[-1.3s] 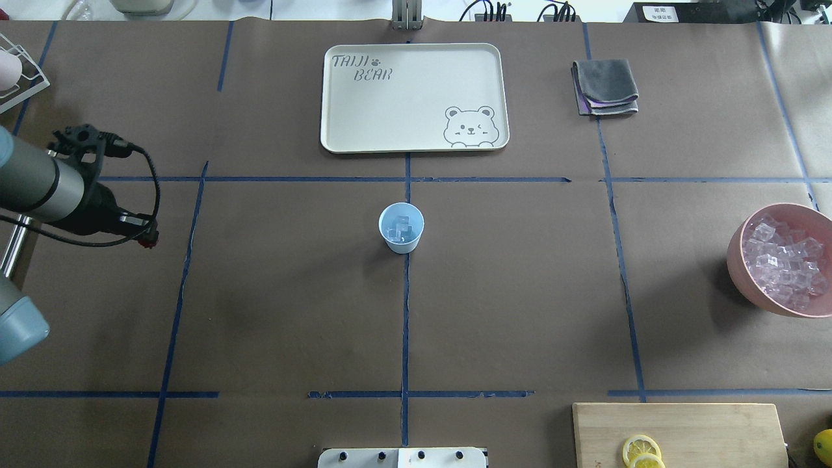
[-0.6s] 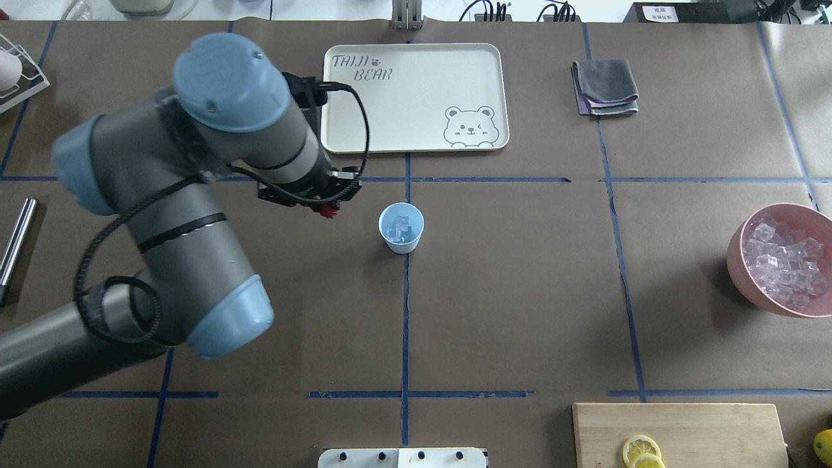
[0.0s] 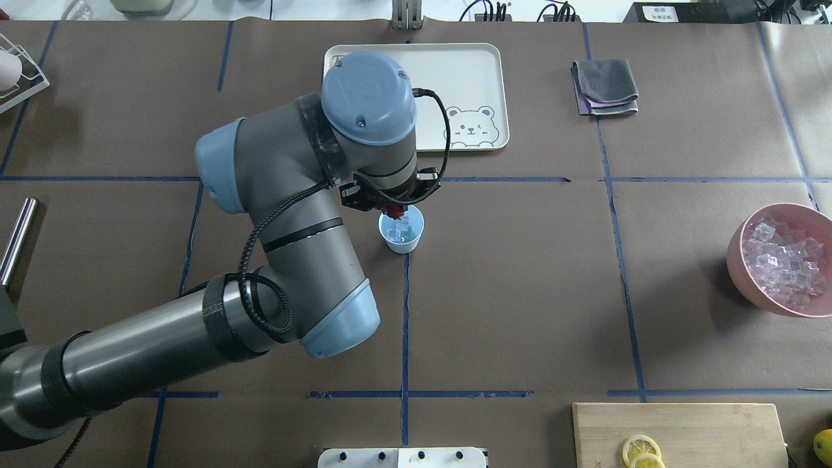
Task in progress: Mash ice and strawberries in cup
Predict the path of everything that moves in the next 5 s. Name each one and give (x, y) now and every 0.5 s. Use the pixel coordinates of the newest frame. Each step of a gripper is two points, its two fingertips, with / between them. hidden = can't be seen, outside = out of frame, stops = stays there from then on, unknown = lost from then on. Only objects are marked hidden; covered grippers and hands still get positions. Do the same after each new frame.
red strawberry: (395, 211) (399, 219) (403, 227) (407, 235) stops
steel muddler with black tip: (14, 251) (14, 251) (14, 251) (14, 251) (14, 251) (14, 251) (14, 251) (14, 251) (14, 251) (15, 247) (18, 221)
robot's left gripper: (394, 208)/(410, 205) (384, 211)/(413, 206) (347, 210)/(402, 206) (209, 185)/(263, 195) (63, 193)/(114, 207) (21, 213)/(68, 224) (16, 220)/(60, 230) (3, 223)/(47, 232) (4, 226)/(43, 233) (20, 225)/(36, 228) (42, 170)/(56, 174)

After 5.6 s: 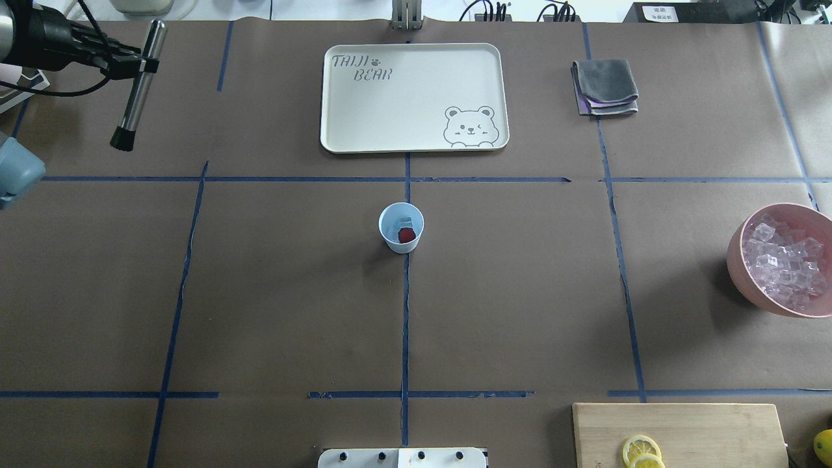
steel muddler with black tip: (139, 86) (236, 83) (311, 116) (365, 150) (399, 179) (402, 197) (405, 207) (406, 193) (401, 147) (377, 131) (332, 138)
robot's left gripper: (154, 59)/(164, 67) (248, 58)/(254, 72) (354, 106)/(360, 122) (400, 132)/(407, 148) (399, 158)/(406, 174) (406, 182)/(413, 197) (405, 189)/(412, 203) (408, 175)/(416, 191) (401, 113)/(410, 128) (386, 99)/(397, 113) (345, 114)/(357, 128)

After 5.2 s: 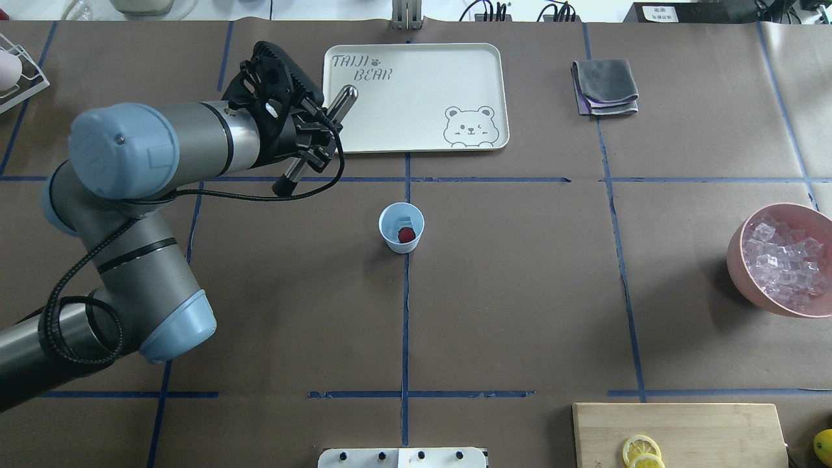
steel muddler with black tip: (315, 142) (224, 148) (152, 166) (82, 186) (13, 207) (0, 218) (2, 230) (13, 250) stops
robot's left gripper: (328, 115)/(339, 128) (245, 118)/(258, 129) (143, 121)/(159, 130) (39, 152)/(57, 158) (3, 189)/(21, 193) (0, 205)/(17, 207) (5, 223)/(22, 224) outside/(39, 223) outside outside outside

